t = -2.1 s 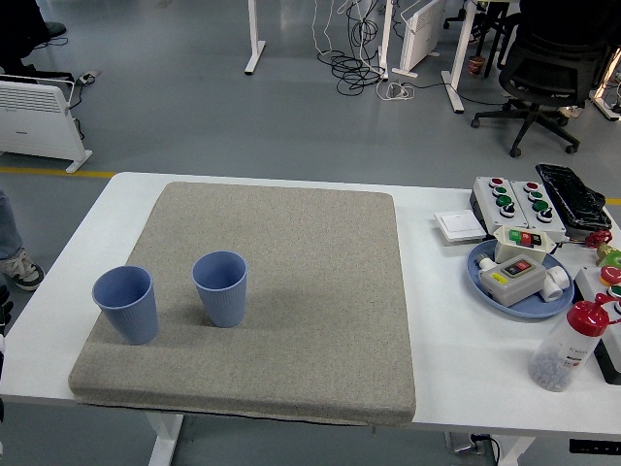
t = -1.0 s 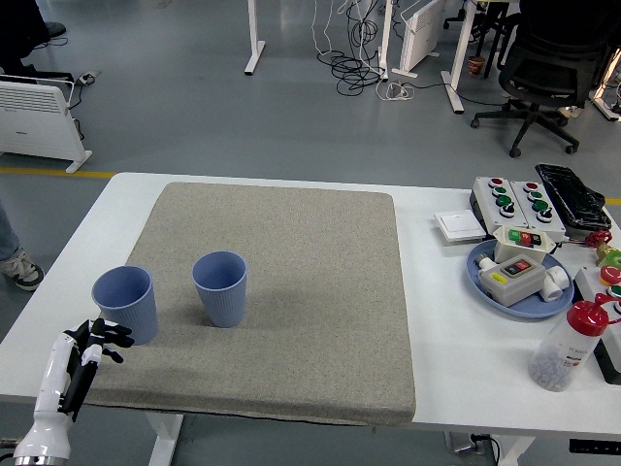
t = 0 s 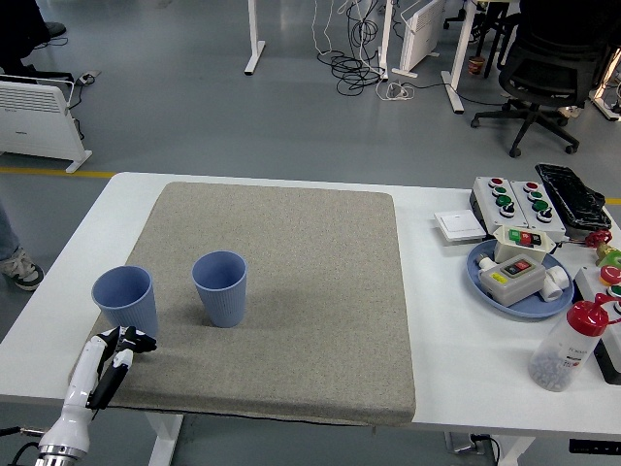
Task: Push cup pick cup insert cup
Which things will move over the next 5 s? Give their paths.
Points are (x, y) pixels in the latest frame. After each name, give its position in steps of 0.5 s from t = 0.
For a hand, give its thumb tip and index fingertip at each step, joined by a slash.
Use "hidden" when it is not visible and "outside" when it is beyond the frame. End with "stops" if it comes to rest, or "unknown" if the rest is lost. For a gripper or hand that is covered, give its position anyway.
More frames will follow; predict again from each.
blue ribbed cup: (127, 304) (130, 297) (136, 285) (145, 268) (150, 255) stops
blue ribbed cup: (220, 287) (220, 287) (220, 287) (220, 287) (220, 287) (220, 287) (220, 287) (220, 287) (220, 287) (221, 286) (221, 273)
white and black robot hand: (131, 327)/(155, 341) (139, 321)/(158, 335) (146, 306)/(163, 319) (158, 285)/(173, 298) (168, 269)/(182, 283) (163, 261)/(177, 275) (155, 241)/(167, 248) (231, 227)/(228, 197) (231, 317)/(242, 251) (224, 306)/(242, 249) (224, 291)/(243, 236)

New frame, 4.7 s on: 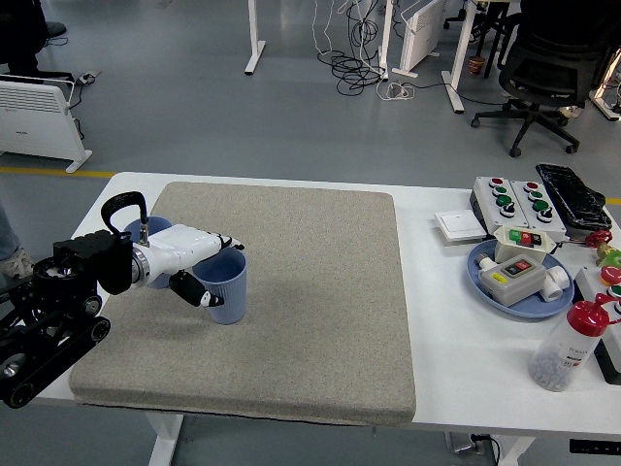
blue ribbed cup: (221, 283) (221, 266) (166, 193) (139, 187) (137, 206) (149, 235) (148, 242) stops
white and black robot hand: (223, 301)/(244, 248) (224, 284)/(243, 229) (172, 210)/(182, 152) (147, 202)/(152, 146) (146, 222)/(151, 168) (151, 235)/(153, 175) (169, 217)/(158, 149) (136, 138)/(149, 123) (50, 204)/(61, 186) (6, 277)/(28, 255) (19, 281)/(51, 269)

